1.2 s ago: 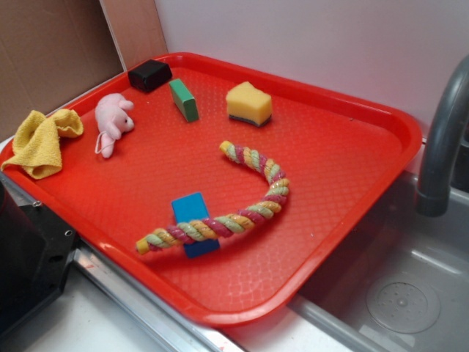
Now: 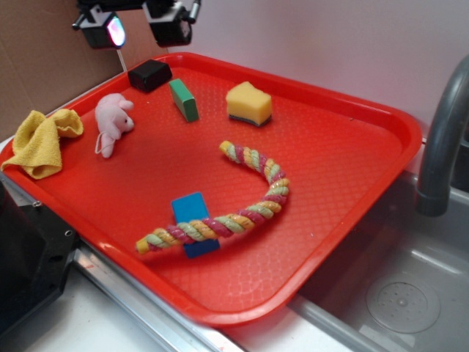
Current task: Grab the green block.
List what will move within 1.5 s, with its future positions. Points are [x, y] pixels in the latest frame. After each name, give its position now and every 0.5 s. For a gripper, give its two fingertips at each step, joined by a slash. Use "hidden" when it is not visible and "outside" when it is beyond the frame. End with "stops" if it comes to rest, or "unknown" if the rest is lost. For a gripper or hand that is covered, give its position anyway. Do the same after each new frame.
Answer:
robot's right gripper: [112, 52]/[166, 48] [130, 75]/[181, 65] [156, 100]/[205, 94] [177, 113]/[212, 108]

